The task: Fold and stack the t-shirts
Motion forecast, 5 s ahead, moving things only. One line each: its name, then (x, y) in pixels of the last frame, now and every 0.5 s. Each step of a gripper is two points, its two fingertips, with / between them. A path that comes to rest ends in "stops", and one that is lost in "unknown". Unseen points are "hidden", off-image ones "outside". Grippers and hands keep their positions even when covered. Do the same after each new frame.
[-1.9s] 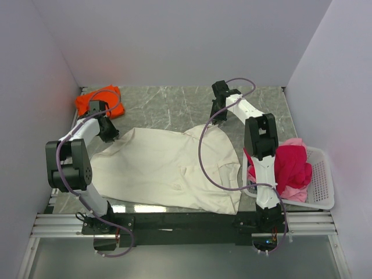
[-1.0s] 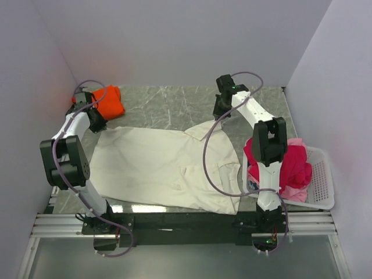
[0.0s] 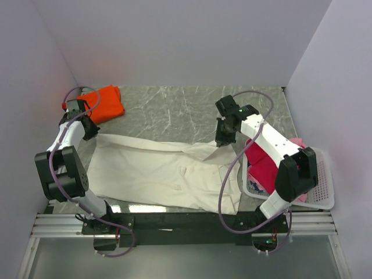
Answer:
cream t-shirt: (167, 174) (166, 177) (166, 179) stops
robot's left gripper: (94, 135)/(94, 135) (91, 141)/(91, 141) (86, 151)/(86, 151) (78, 160)/(85, 154) (101, 146)/(109, 140) (108, 150)/(116, 144) (109, 152)/(117, 146) stops
robot's right gripper: (218, 145)/(218, 145) (218, 159)/(218, 159) (218, 173)/(218, 173) (216, 184)/(219, 185) (195, 179)/(197, 179) (189, 199)/(191, 198) (195, 194)/(197, 194) (197, 191)/(199, 190) (198, 192)/(198, 192) (192, 193)/(192, 193) (188, 197)/(188, 197)

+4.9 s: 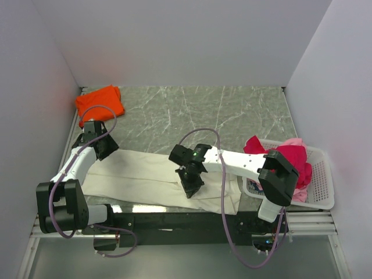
cream t-shirt: (164, 181) (164, 181) (164, 181) (161, 178) (158, 177) stops
robot's left gripper: (108, 154)/(117, 148) (109, 154)/(117, 148) (111, 161)/(119, 155) (105, 158)/(112, 151) (103, 155)/(109, 148) (101, 154)/(106, 147) (100, 154)/(105, 147) (100, 154)/(105, 147) (97, 155)/(105, 146) (99, 144)/(110, 134) (124, 157)/(136, 150)
robot's right gripper: (188, 197)/(188, 197) (185, 199)/(187, 198) (200, 168)/(207, 168) (219, 157)/(226, 158) (220, 156)/(222, 156) (221, 157)/(221, 157) (223, 158)/(223, 158) (225, 159)/(225, 159) (226, 161)/(227, 162) (214, 152)/(221, 152) (207, 174)/(213, 175)

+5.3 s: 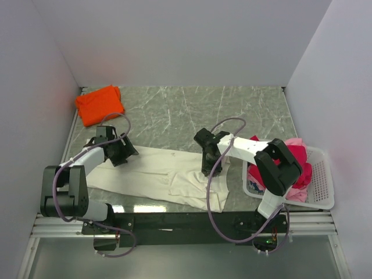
cream t-shirt: (157, 176) (159, 165) (160, 156) stops
robot's left gripper: (126, 161)/(138, 153) (127, 149)/(139, 142) (128, 148)/(140, 141) (126, 155)/(138, 148) (128, 159)/(139, 152) (128, 157)/(139, 149) stops
robot's right gripper: (206, 175)/(212, 175) (211, 150)/(217, 151) (209, 122)/(214, 123) (196, 143)/(202, 143) (205, 154)/(210, 155) (207, 136)/(212, 136) (224, 156)/(230, 157) (220, 153)/(227, 154) (221, 152)/(221, 152) (219, 148)/(219, 148) (219, 151)/(219, 151)

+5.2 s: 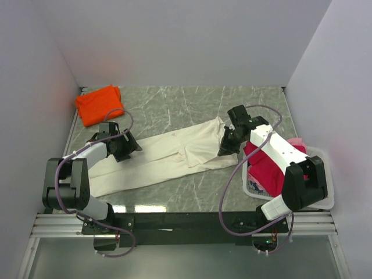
robot's right gripper: (219, 154)/(219, 154) (222, 160)/(226, 161) (195, 157)/(200, 157) (185, 168)/(191, 167) (189, 167)/(190, 167) (190, 166)/(190, 166) (187, 168)/(187, 168) (183, 168)/(186, 167) (193, 156)/(199, 156) (205, 156)/(210, 156) (205, 133)/(210, 133)

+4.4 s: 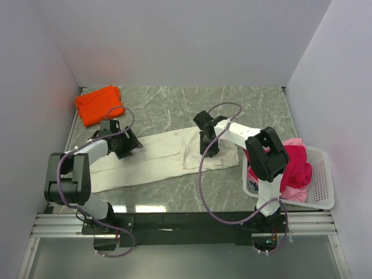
cream t-shirt: (161, 156) (164, 152) (164, 152) (165, 151) (167, 153) (170, 156) (171, 157) (171, 158) (171, 158) (172, 158) (178, 157)
robot's left gripper: (131, 154)/(142, 147) (134, 157)/(145, 149) (131, 163)/(143, 156) (131, 167)/(143, 161) (141, 169)/(154, 163) (150, 183)/(162, 175) (160, 191)/(171, 182) (170, 180)/(182, 173) (154, 181)/(169, 176) (156, 196)/(170, 192) (172, 199)/(184, 195)
robot's right gripper: (205, 156)/(210, 156) (206, 138)/(211, 139) (204, 129)/(209, 129) (201, 131)/(205, 131) (203, 139)/(208, 140) (203, 132)/(207, 133) (199, 125)/(204, 127) (197, 124)/(202, 126) (198, 113)/(205, 115) (194, 139)/(201, 141) (194, 138)/(200, 139)

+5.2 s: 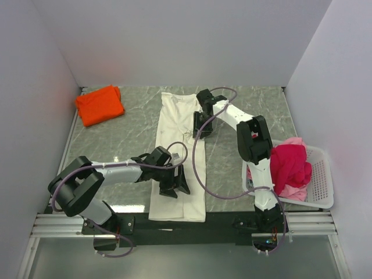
cream t-shirt: (181, 157) (181, 157) (181, 157) (181, 157) (181, 157) (181, 157) (181, 157) (182, 157) (182, 152) (182, 143) (181, 140)
robot's left gripper: (177, 196)/(189, 193) (159, 186)/(174, 183) (146, 199)/(161, 195) (143, 210)/(156, 205) (144, 210)/(157, 204) (145, 217)/(157, 213) (147, 218)/(156, 215) (153, 217)/(153, 217) (157, 201)/(157, 201) (154, 175)/(154, 175) (159, 153)/(159, 153)
robot's right gripper: (194, 137)/(200, 138) (204, 141)/(211, 142) (204, 203)/(211, 203) (203, 220)/(211, 219) (202, 221)/(207, 220) (204, 222)/(204, 222) (204, 222)/(204, 222) (205, 222)/(205, 222) (206, 211)/(206, 211) (204, 178)/(204, 178) (203, 156)/(203, 156)

